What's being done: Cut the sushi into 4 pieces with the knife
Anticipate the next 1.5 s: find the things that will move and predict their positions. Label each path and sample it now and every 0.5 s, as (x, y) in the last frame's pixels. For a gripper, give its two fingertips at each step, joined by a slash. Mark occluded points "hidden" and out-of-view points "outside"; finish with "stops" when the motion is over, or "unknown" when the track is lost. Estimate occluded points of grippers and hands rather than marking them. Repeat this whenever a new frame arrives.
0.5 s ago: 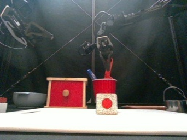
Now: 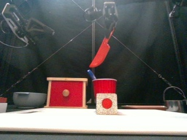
red plastic knife: (102, 52) (97, 37) (92, 36) (96, 36)
left gripper: (54, 33)/(35, 44) (54, 20)/(58, 30) (63, 21)/(65, 31) (75, 25)/(74, 34)
right gripper: (107, 38)/(108, 39) (108, 24)/(109, 25) (108, 28)/(109, 30) (112, 31)/(113, 33)

